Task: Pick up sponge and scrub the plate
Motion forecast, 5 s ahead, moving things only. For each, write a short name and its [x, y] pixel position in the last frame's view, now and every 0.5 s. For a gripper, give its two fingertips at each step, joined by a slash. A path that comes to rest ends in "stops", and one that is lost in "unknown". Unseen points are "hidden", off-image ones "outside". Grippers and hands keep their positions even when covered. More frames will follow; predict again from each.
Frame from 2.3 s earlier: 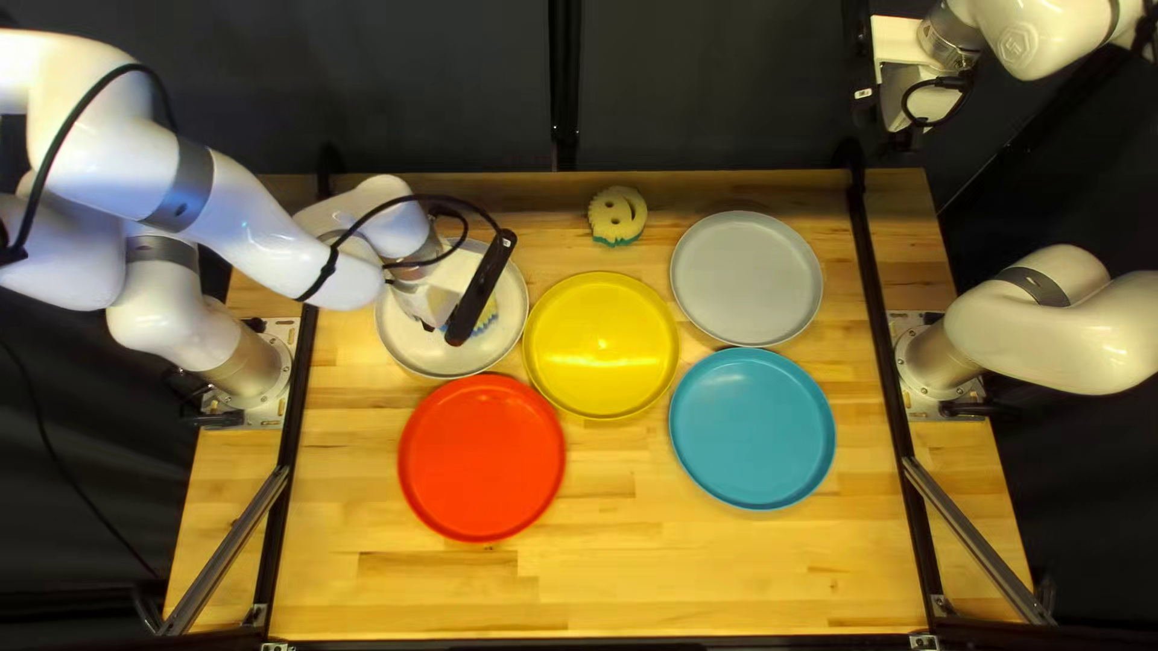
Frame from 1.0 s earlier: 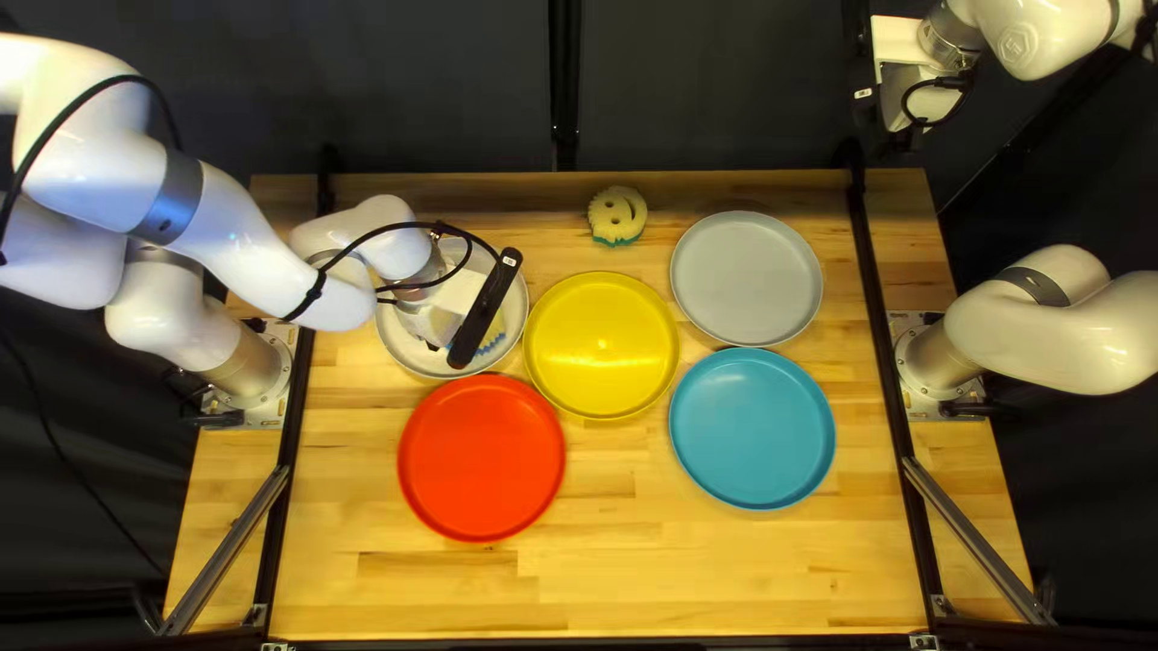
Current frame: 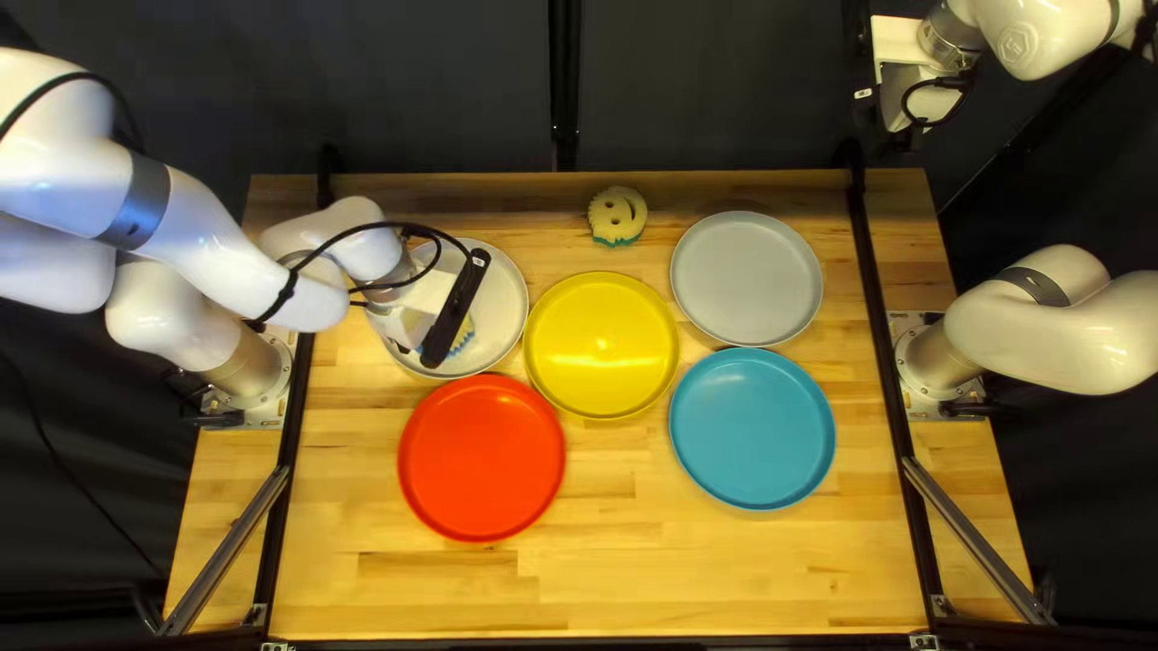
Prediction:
yellow smiley sponge: [443, 325] [455, 312] [467, 298] [507, 310] [555, 331] [569, 346] [579, 359] [573, 332] [576, 342] [582, 353] [585, 324]
robot's left gripper: [430, 341]/[430, 341] [432, 341]/[432, 341] [438, 306]/[438, 306] [507, 326]/[507, 326] [539, 344]/[539, 344] [546, 349]/[546, 349] [563, 374]/[563, 374] [562, 348]/[562, 348] [562, 350]/[562, 350] [567, 377]/[567, 377] [571, 334]/[571, 334]

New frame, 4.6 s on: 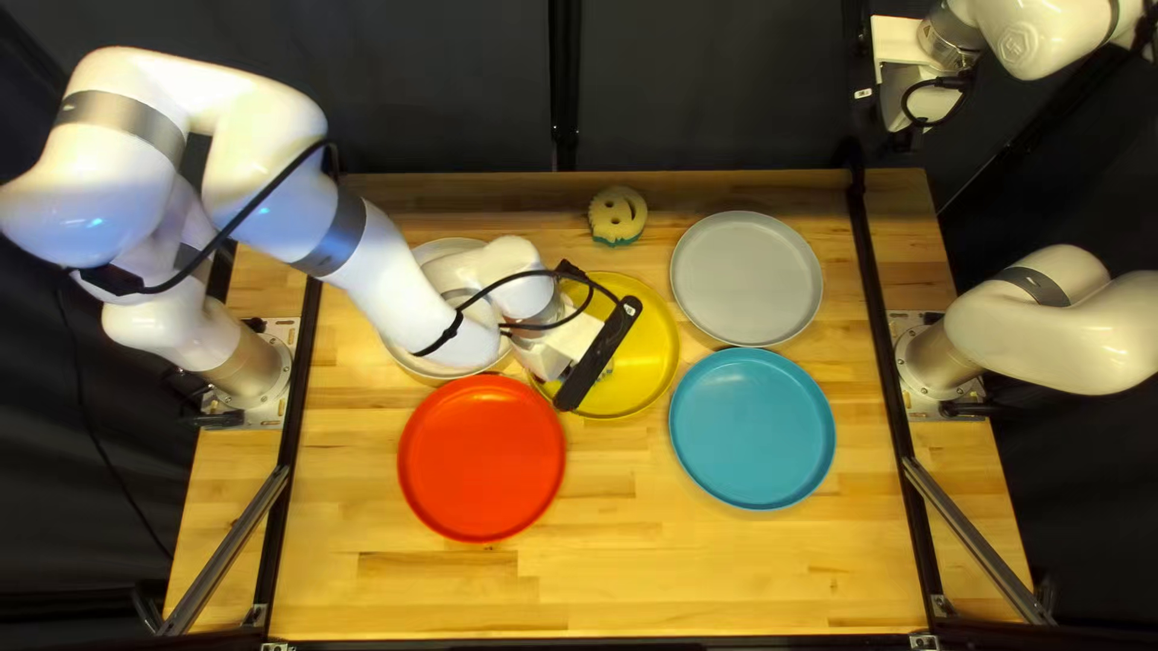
yellow smiley sponge: [583, 354] [586, 316] [593, 363] [591, 327] [599, 327] [600, 359] [607, 350] [622, 333] [615, 359] [624, 365] [595, 371]
robot's left gripper: [567, 371]/[567, 371] [573, 331]/[573, 331] [579, 376]/[579, 376] [577, 351]/[577, 351] [583, 326]/[583, 326] [585, 380]/[585, 380] [589, 364]/[589, 364] [607, 334]/[607, 334] [595, 378]/[595, 378] [615, 374]/[615, 374] [583, 385]/[583, 385]

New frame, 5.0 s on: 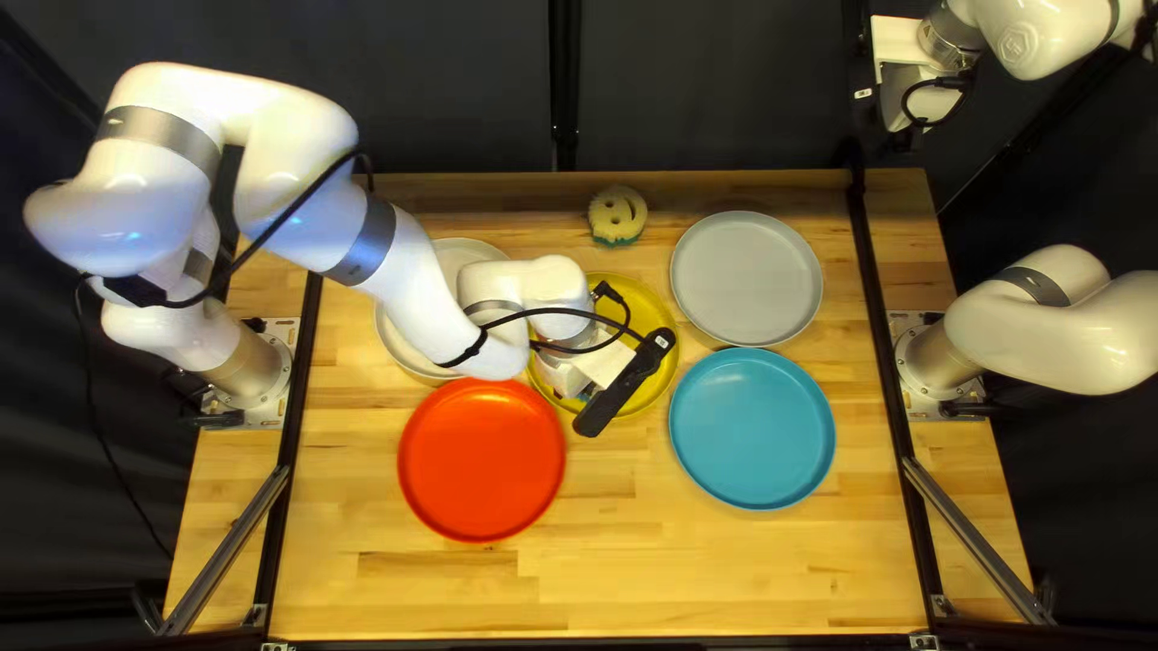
yellow smiley sponge: [595, 371] [617, 372] [602, 374] [590, 372] [586, 366] [578, 358] [576, 351] [594, 343] [612, 335] [568, 331] [611, 319]
robot's left gripper: [583, 385]/[583, 385] [595, 389]/[595, 389] [599, 386]/[599, 386] [560, 390]/[560, 390] [612, 370]/[612, 370] [591, 364]/[591, 364] [555, 367]/[555, 367] [609, 356]/[609, 356] [596, 347]/[596, 347] [548, 346]/[548, 346] [594, 332]/[594, 332]

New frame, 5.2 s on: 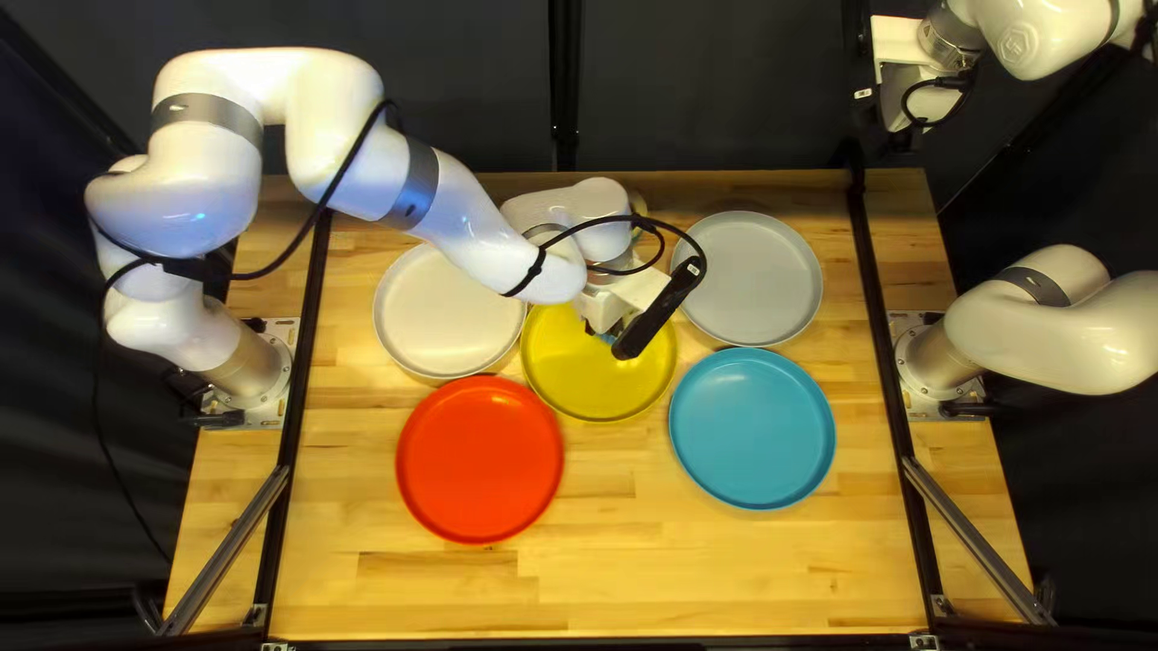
yellow smiley sponge: [630, 315] [597, 309] [574, 307] [601, 310] [624, 334] [624, 353] [618, 316] [613, 326] [608, 336] [603, 341] [597, 342]
robot's left gripper: [608, 328]/[608, 328] [579, 326]/[579, 326] [555, 325]/[555, 325] [592, 315]/[592, 315] [608, 353]/[608, 353] [611, 363]/[611, 363] [600, 321]/[600, 321] [602, 351]/[602, 351] [597, 370]/[597, 370] [580, 322]/[580, 322] [582, 356]/[582, 356]

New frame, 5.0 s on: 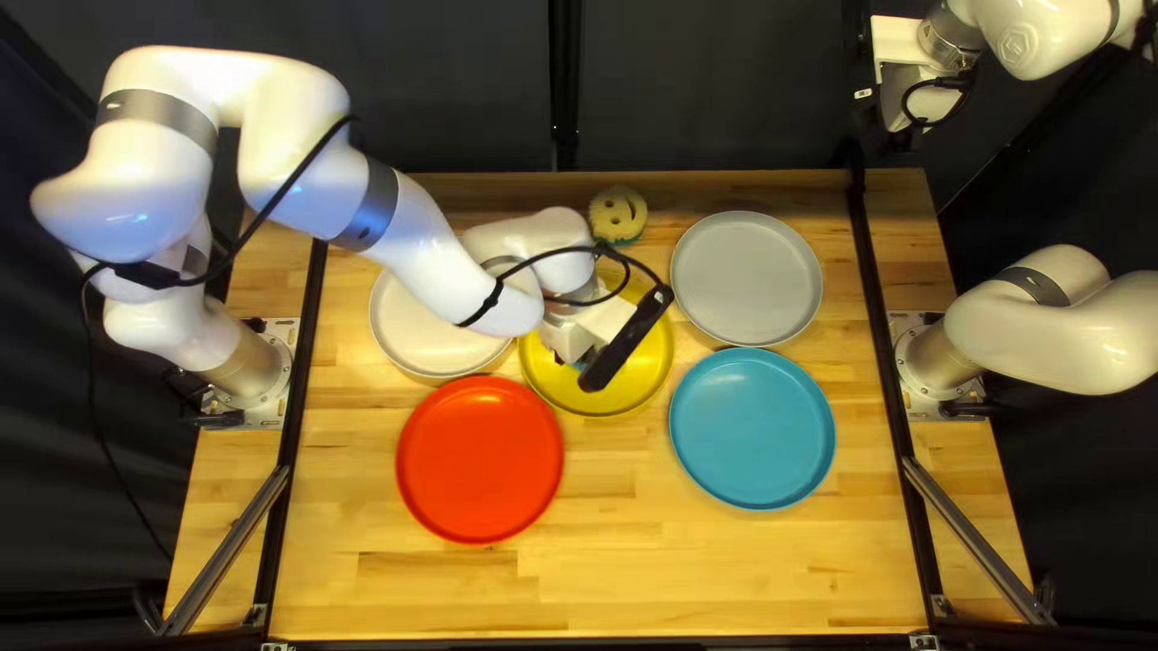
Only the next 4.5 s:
yellow smiley sponge: [597, 342] [585, 323] [575, 318] [574, 354] [574, 341] [576, 323] [588, 389] [598, 441] [603, 459] [604, 467]
robot's left gripper: [582, 353]/[582, 353] [575, 367]/[575, 367] [559, 327]/[559, 327] [565, 373]/[565, 373] [557, 361]/[557, 361] [556, 325]/[556, 325] [568, 370]/[568, 370] [600, 456]/[600, 456] [610, 446]/[565, 492] [574, 345]/[532, 394]

